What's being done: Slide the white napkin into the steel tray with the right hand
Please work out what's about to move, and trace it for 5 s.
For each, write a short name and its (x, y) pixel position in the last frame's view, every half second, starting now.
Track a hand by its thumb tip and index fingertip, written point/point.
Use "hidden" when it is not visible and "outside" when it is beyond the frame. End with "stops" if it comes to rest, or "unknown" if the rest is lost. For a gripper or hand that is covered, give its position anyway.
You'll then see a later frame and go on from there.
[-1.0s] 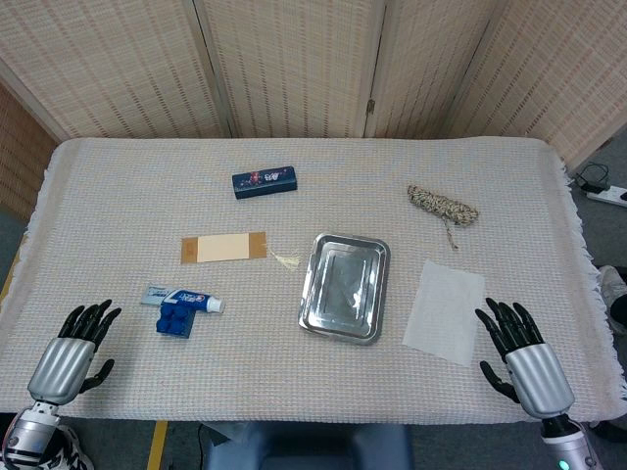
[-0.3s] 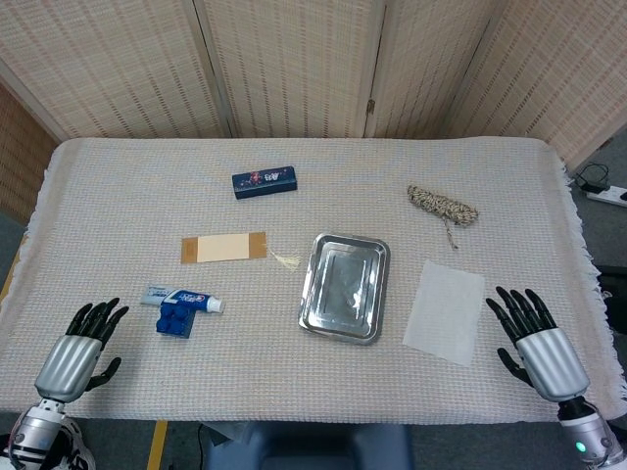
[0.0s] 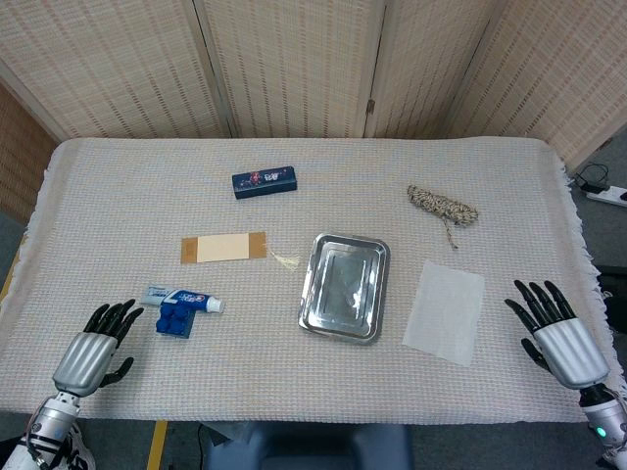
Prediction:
white napkin: (446, 312) (446, 312) (446, 312) (446, 312) (445, 312) (439, 312) (434, 309) (430, 300) (402, 284) (374, 291) (362, 292)
left robot hand: (132, 358)/(143, 308) (126, 354)/(136, 305) (123, 352)/(132, 304) (122, 352)/(131, 303) (120, 351)/(127, 302) (120, 351)/(127, 302) (118, 349)/(124, 300) (119, 350)/(125, 300) (120, 351)/(127, 302) (116, 350)/(122, 300) (115, 350)/(122, 300)
right robot hand: (523, 340)/(506, 301) (526, 327)/(510, 296) (506, 323)/(492, 288) (489, 322)/(471, 285) (480, 319)/(462, 288) (472, 323)/(464, 308) (468, 319)/(463, 310) (464, 302)/(458, 292) (439, 286)/(433, 276) (406, 287)/(400, 279) (394, 289)/(388, 281)

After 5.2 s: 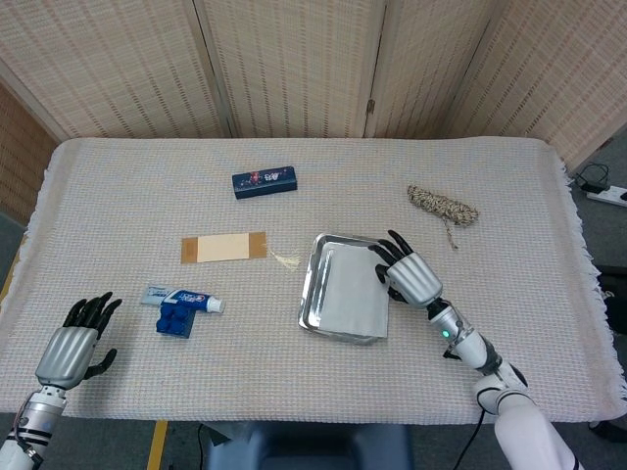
white napkin: (357, 292) (353, 292) (350, 289) (346, 288) (348, 289) (345, 288) stops
right robot hand: (389, 290)/(383, 282) (386, 291)/(380, 283) (384, 289)/(361, 262) (379, 289)/(346, 256) (382, 290)/(352, 255) (388, 294)/(359, 254) (402, 312)/(374, 277) (401, 318)/(379, 295) (394, 317)/(373, 296) (398, 312)/(378, 289) (453, 310)/(435, 273)

